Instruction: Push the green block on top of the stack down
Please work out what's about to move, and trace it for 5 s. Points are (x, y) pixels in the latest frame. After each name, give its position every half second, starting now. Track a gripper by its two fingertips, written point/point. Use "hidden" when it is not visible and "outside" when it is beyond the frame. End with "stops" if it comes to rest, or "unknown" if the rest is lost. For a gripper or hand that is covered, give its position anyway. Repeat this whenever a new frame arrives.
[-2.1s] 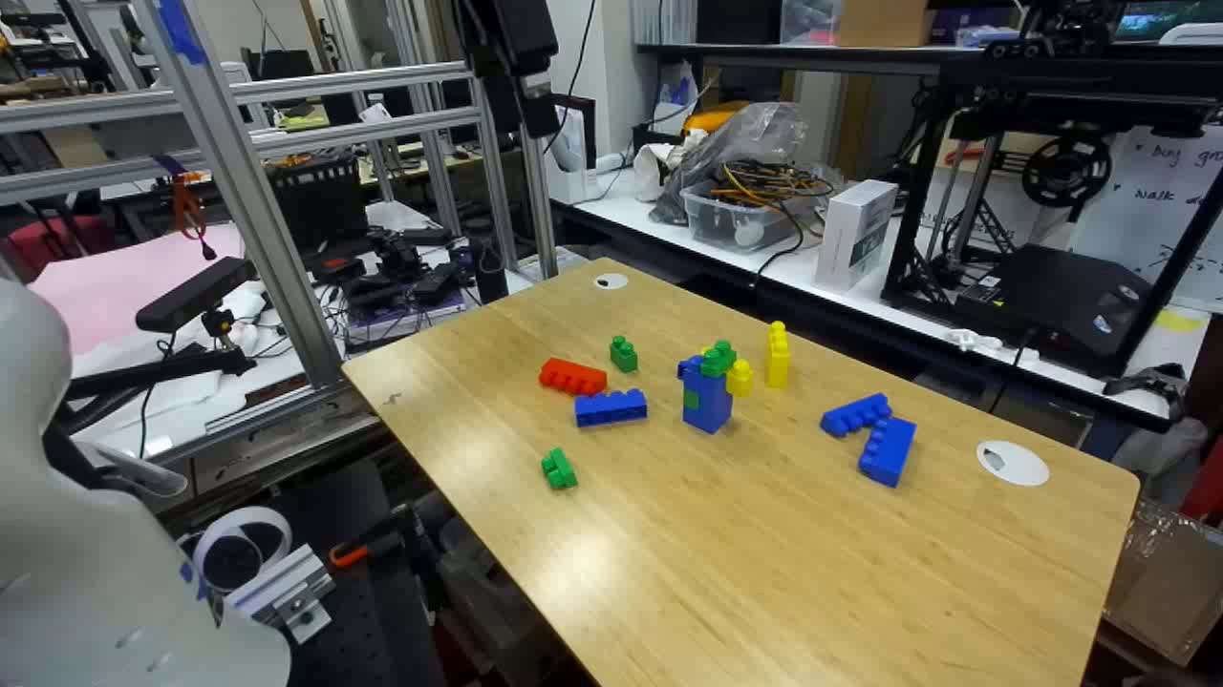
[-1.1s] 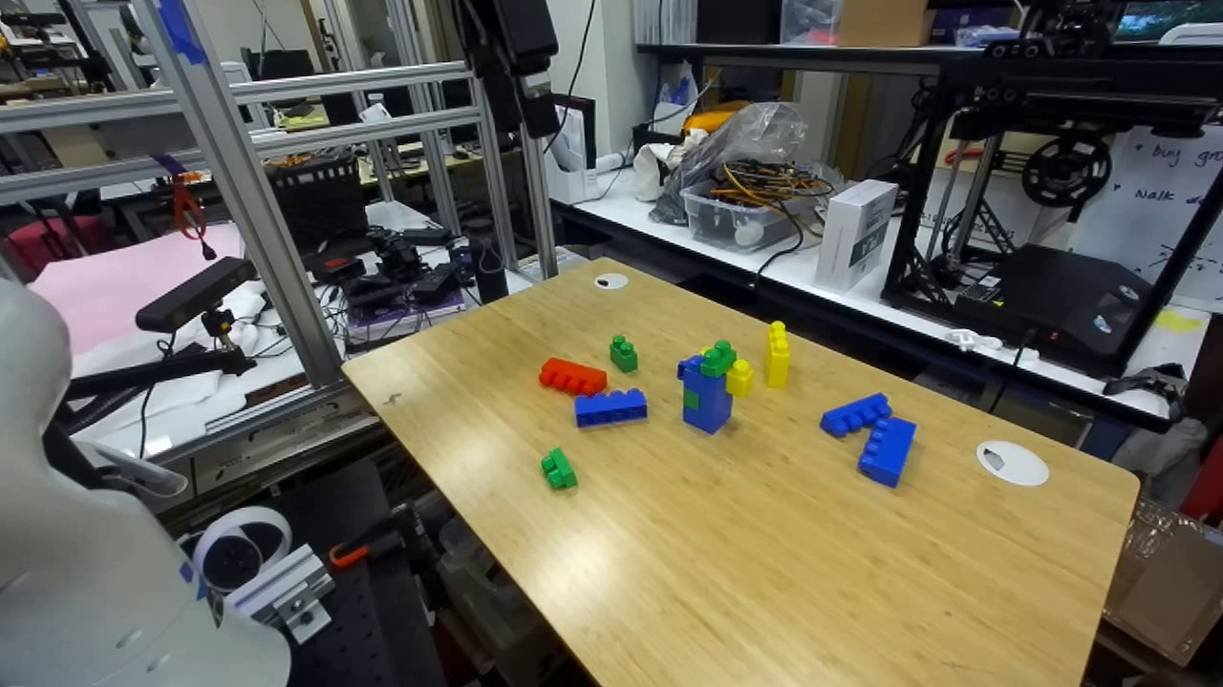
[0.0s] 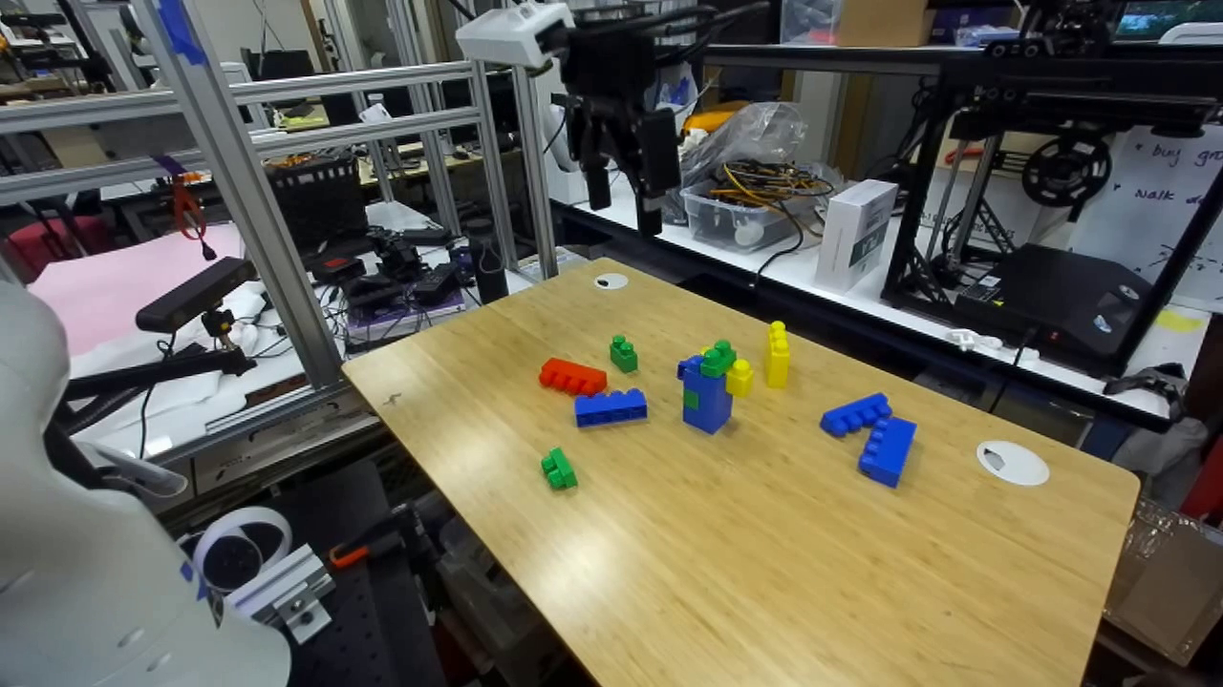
gripper: (654, 232)/(605, 209) (693, 286)/(642, 259) (698, 328)/(648, 302) (703, 325)/(653, 301) (702, 358)/(654, 331) (723, 352)/(675, 329) (744, 333)/(696, 312) (741, 329)/(715, 318) (720, 330)/(719, 330) (714, 336)/(714, 336) (712, 345)/(712, 345)

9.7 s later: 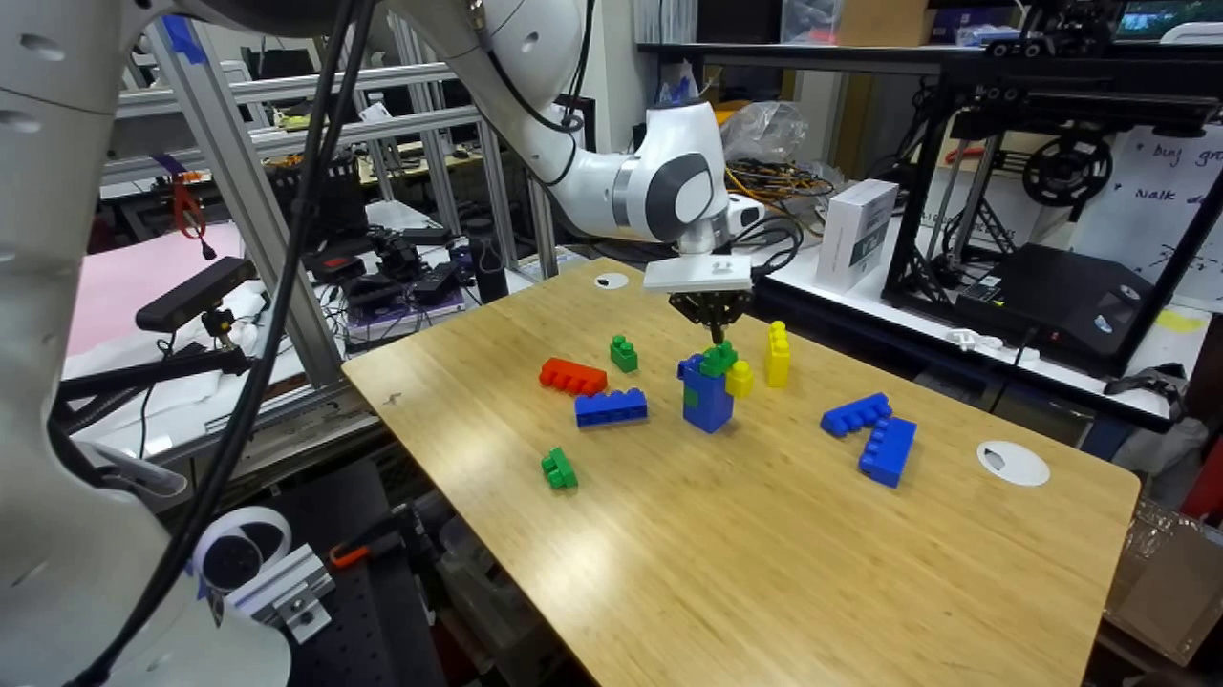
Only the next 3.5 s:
gripper: (720, 340)/(719, 340) (721, 347)/(720, 347) (724, 348)/(724, 348) (724, 347)/(723, 347) (753, 306)/(752, 306) (734, 252)/(734, 252) (701, 226)/(701, 226) (652, 251)/(651, 251)

